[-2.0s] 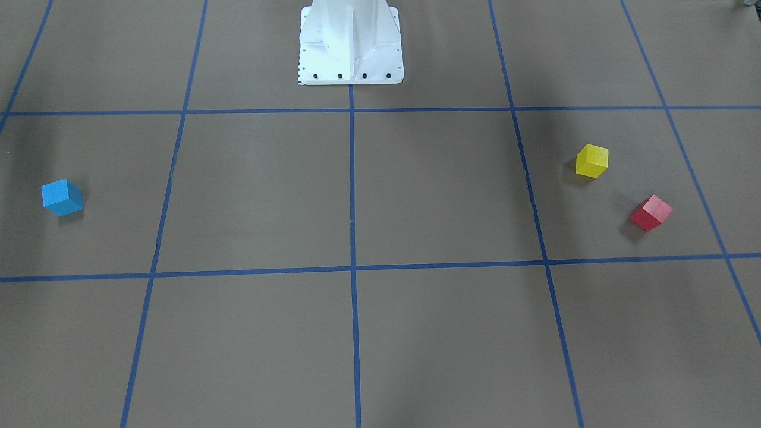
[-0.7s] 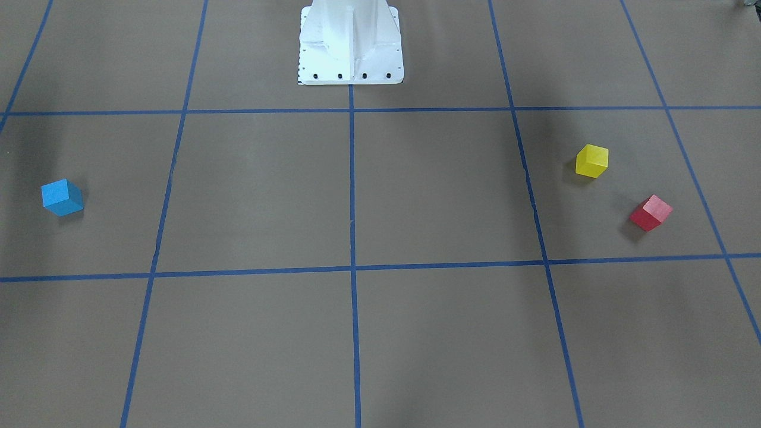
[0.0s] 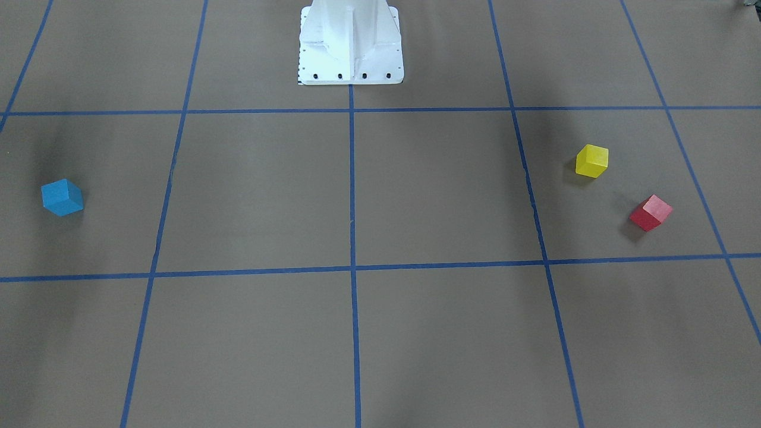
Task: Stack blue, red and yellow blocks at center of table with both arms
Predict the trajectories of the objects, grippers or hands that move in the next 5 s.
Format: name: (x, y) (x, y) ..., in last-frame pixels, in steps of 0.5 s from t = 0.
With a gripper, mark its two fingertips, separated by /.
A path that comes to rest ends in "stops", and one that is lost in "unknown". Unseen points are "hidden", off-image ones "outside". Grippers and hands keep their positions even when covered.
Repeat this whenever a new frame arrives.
blue cube: (62, 197) (62, 197) (62, 197) (62, 197) (62, 197) (95, 215) (142, 241) (222, 238) (310, 230) (347, 221) (352, 216)
robot's right gripper: outside (26, 182)/outside (67, 181)/(22, 194) (74, 183)/(31, 198) (78, 185)/(40, 199) (77, 193)/(53, 202) (147, 227)/(120, 236) (284, 237)/(257, 243) (346, 222)/(321, 225) (359, 214)/(335, 216) (363, 212)/(340, 213)

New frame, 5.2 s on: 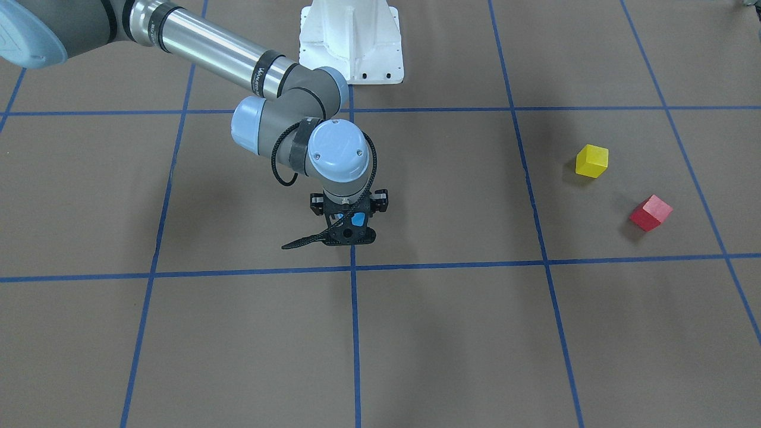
red cube: (650, 213) (650, 213) (650, 213) (650, 213) (650, 213) (650, 213) (650, 213) (642, 208) (591, 201) (501, 193) (411, 186)
robot's left gripper: outside outside/(751, 173) (730, 195)/(689, 197) (705, 193)/(672, 207) (677, 194)/(647, 211) (673, 197)/(644, 214) (669, 201)/(642, 217) (653, 206)/(635, 214) (627, 202)/(603, 206) (515, 182)/(487, 184) (421, 177)/(395, 183)
robot's right gripper: (369, 210)/(336, 212) (373, 219)/(328, 221) (311, 238)/(263, 240) (260, 254)/(210, 259) (245, 259)/(194, 265) (242, 260)/(192, 266) (239, 261)/(188, 267) (216, 259)/(165, 264) (133, 266)/(79, 274) (9, 264)/outside outside

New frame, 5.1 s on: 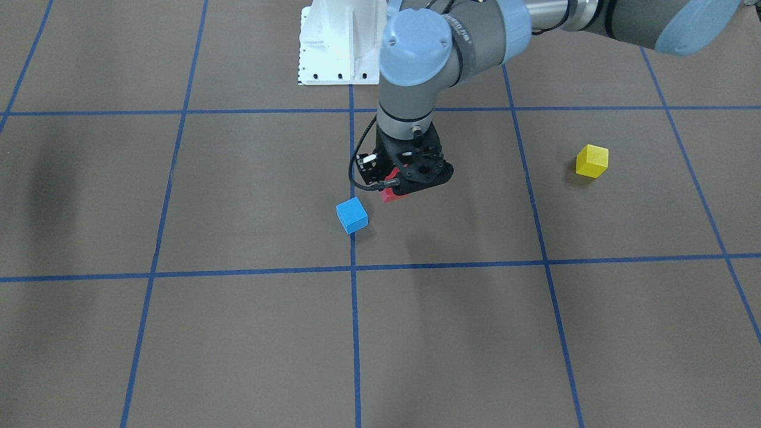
red cube: (394, 184) (379, 191) (365, 198) (352, 204) stops
robot's left gripper: (406, 180)/(380, 187) (372, 195)/(348, 206) (366, 197)/(343, 208) (365, 200)/(342, 210) (364, 198)/(341, 209) (363, 198)/(340, 208) (365, 197)/(338, 210) (372, 196)/(334, 214) (400, 183)/(356, 198) (515, 150)/(469, 149) (586, 154)/(544, 149)

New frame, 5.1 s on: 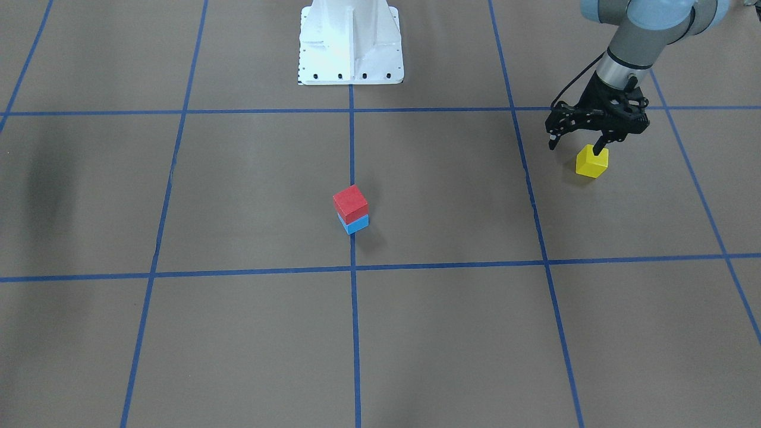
yellow cube: (592, 160) (592, 160) (592, 160) (592, 160) (593, 157) (596, 150) (570, 148) (494, 154) (419, 160) (379, 174) (357, 191)
robot's left gripper: (593, 154)/(553, 149) (607, 157)/(568, 152) (613, 160)/(573, 156) (614, 163)/(575, 160) (613, 167)/(575, 164) (598, 161)/(577, 159) (603, 156)/(581, 155) (539, 152)/(512, 155) (428, 153)/(401, 160) (386, 181)/(360, 190) (370, 192)/(346, 203)

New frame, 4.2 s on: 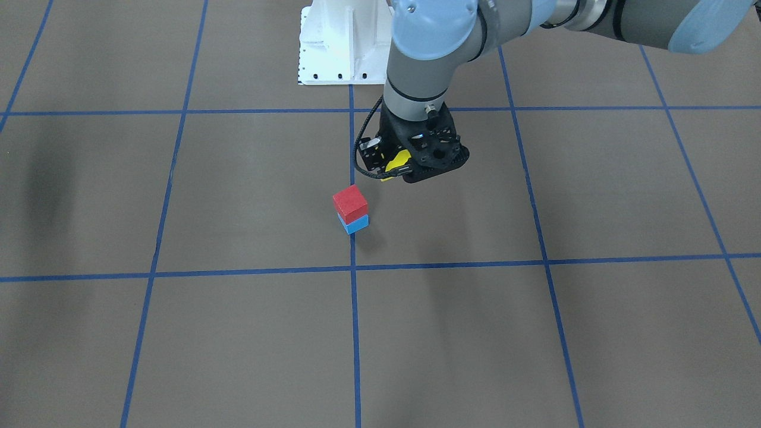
yellow cube: (395, 162) (371, 180) (356, 191) (353, 191) stops
robot's left gripper: (409, 163)/(382, 172) (379, 187)/(354, 196) (368, 193)/(344, 204) (366, 193)/(343, 204) (366, 192)/(342, 203) (365, 192)/(342, 203) (367, 192)/(341, 204) (373, 189)/(336, 206) (402, 174)/(356, 187) (540, 149)/(492, 149) (711, 158)/(655, 157)

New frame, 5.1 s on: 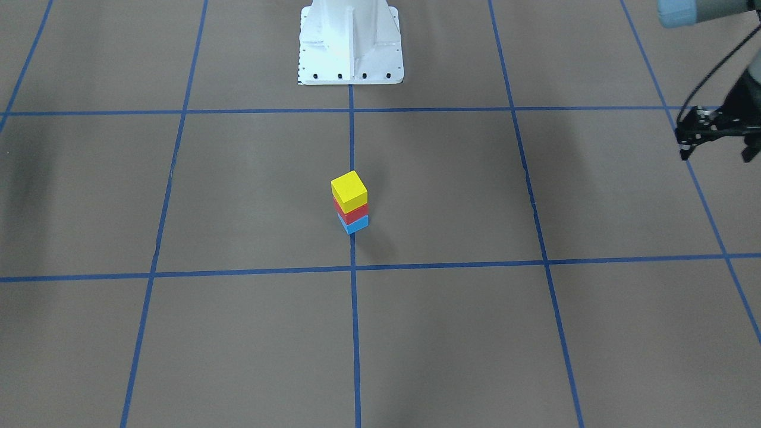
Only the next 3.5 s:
robot's left gripper: (743, 159)/(686, 157) outside outside outside outside stops

